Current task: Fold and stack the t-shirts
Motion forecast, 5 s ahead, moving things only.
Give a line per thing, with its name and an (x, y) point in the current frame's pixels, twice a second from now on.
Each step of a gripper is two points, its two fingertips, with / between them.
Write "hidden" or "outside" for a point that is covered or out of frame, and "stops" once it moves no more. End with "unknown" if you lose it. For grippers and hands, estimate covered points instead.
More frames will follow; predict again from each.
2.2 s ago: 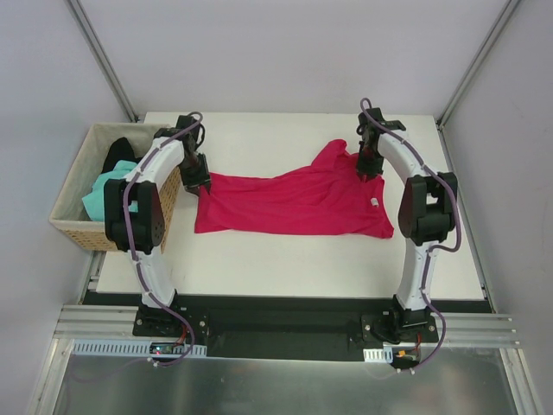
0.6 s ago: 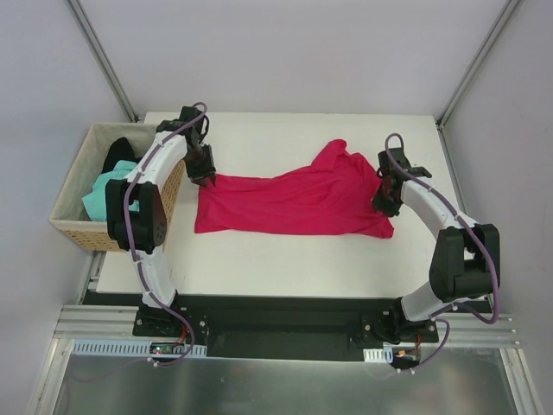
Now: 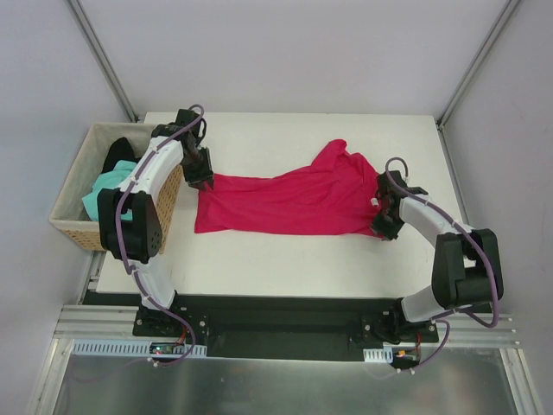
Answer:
robot's left gripper: (206, 189)/(213, 188) (206, 189)/(213, 188) (204, 190)/(211, 188) (204, 191)/(210, 190) (203, 191)/(209, 190) (202, 192)/(209, 191) (202, 192)/(209, 191) (202, 206)/(208, 205) (202, 200)/(208, 199) (203, 193)/(209, 192) (203, 193)/(209, 192)
robot's right gripper: (378, 235)/(383, 238) (392, 231)/(397, 235) (389, 235)/(398, 242) (387, 226)/(396, 232) (385, 228)/(393, 233) (385, 235)/(386, 236) (389, 238)/(389, 238) (394, 237)/(394, 237) (398, 235)/(398, 235) (401, 232)/(401, 232) (398, 220)/(404, 222)

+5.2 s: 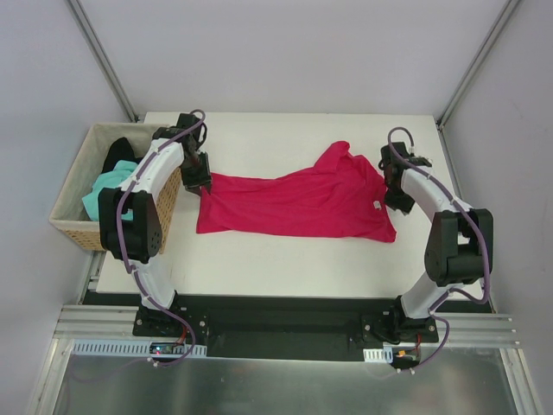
red t-shirt: (306, 201) (306, 201) (306, 201) (306, 201) (306, 201) (306, 201) (306, 202) (306, 206) (306, 211) stops
robot's left gripper: (202, 194)/(210, 193) (205, 180)/(212, 178) (207, 174)/(215, 173) (215, 181)/(216, 180) (219, 184)/(219, 184) (218, 188)/(219, 187) (218, 196)/(219, 195) (216, 205)/(217, 204) (213, 207)/(214, 207) (213, 202)/(214, 202) (215, 175)/(218, 174)
robot's right gripper: (397, 209)/(405, 212) (381, 177)/(391, 180) (366, 165)/(375, 166) (359, 172)/(359, 172) (354, 177)/(354, 177) (353, 178)/(353, 178) (353, 187)/(353, 187) (354, 195)/(354, 195) (356, 203)/(356, 203) (354, 193)/(359, 196) (350, 172)/(356, 174)

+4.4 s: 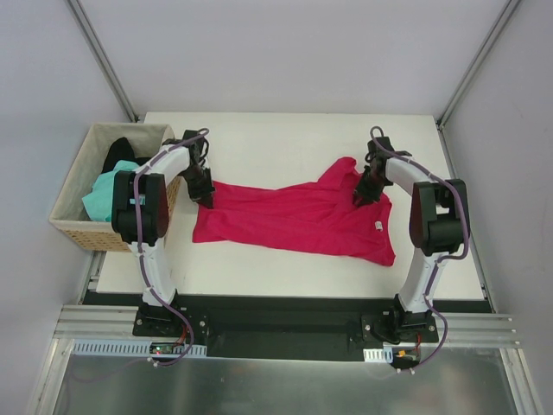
robot's left gripper: (212, 208)/(213, 208) (214, 179)/(217, 178) (218, 172)/(221, 171) (214, 170)/(217, 169) (213, 169)/(216, 168) (212, 166)/(215, 165) (212, 167)/(215, 166) (213, 167)/(216, 166) (214, 167)/(217, 166) (215, 172)/(219, 170) (204, 173)/(210, 171)
robot's right gripper: (354, 202)/(358, 204) (352, 171)/(358, 174) (345, 165)/(351, 167) (342, 166)/(348, 169) (346, 165)/(351, 168) (348, 161)/(353, 164) (350, 160)/(350, 160) (351, 160)/(351, 160) (355, 152)/(355, 152) (354, 156)/(354, 156) (355, 151)/(355, 151)

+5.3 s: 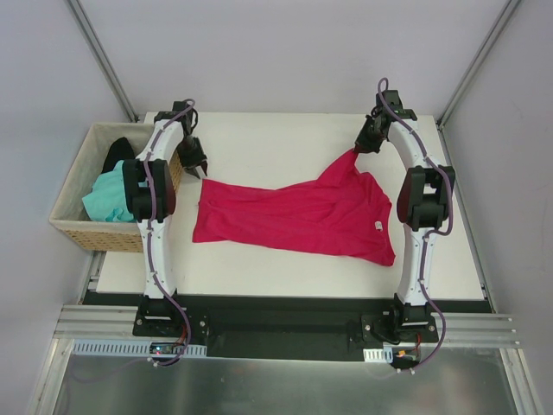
robot's left gripper: (200, 177)/(206, 174) (203, 179)/(204, 179) (205, 177)/(206, 177) (202, 166)/(203, 166) (200, 173)/(201, 173) (200, 171)/(201, 171) (201, 173)/(202, 172) (201, 181)/(201, 181) (202, 191)/(202, 191) (201, 201)/(202, 201) (198, 204)/(199, 203)
robot's right gripper: (355, 151)/(355, 151) (355, 151)/(355, 151) (355, 151)/(355, 151) (357, 152)/(357, 152) (357, 157)/(357, 157) (358, 154)/(358, 154) (370, 160)/(370, 160) (374, 175)/(374, 175) (368, 186)/(368, 186) (370, 198)/(370, 198) (369, 208)/(369, 208)

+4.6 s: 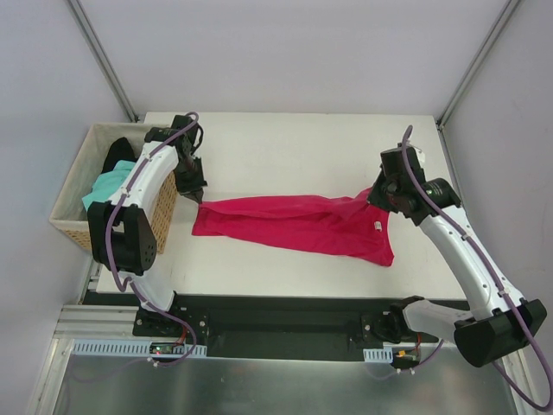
robot's left gripper: (200, 201)/(201, 201) (198, 204)/(199, 204) (199, 205)/(200, 205) (201, 215)/(202, 214) (200, 218)/(209, 218) (200, 217)/(212, 216) (207, 206)/(214, 206) (210, 212)/(216, 212) (203, 197)/(209, 196) (204, 196)/(211, 195) (203, 192)/(210, 191)
robot's right gripper: (370, 199)/(370, 199) (369, 209)/(369, 209) (370, 217)/(370, 217) (370, 224)/(370, 224) (373, 229)/(373, 229) (371, 229)/(371, 229) (369, 219)/(369, 219) (370, 210)/(370, 210) (369, 206)/(369, 206) (366, 216)/(366, 216) (359, 227)/(359, 227)

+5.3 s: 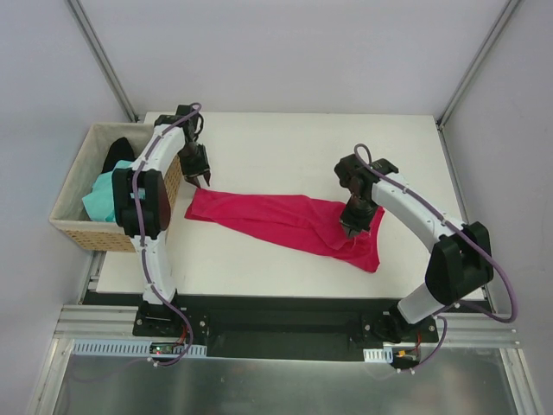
red t-shirt: (301, 225) (301, 225) (301, 224) (301, 224) (301, 224) (301, 223) (306, 217) (306, 206) (303, 199) stops
robot's left gripper: (201, 186)/(209, 184) (198, 180)/(206, 178) (197, 179)/(206, 176) (192, 178)/(200, 176) (189, 179)/(198, 177) (189, 178)/(198, 175) (189, 176)/(198, 173) (189, 178)/(199, 175) stops
robot's right gripper: (350, 237)/(350, 237) (344, 238)/(347, 239) (339, 213)/(344, 215) (338, 208)/(338, 208) (345, 209)/(345, 209) (352, 219)/(352, 219) (360, 205)/(360, 205) (354, 186)/(354, 186) (353, 171)/(353, 171) (346, 152)/(346, 152) (340, 141)/(346, 142)

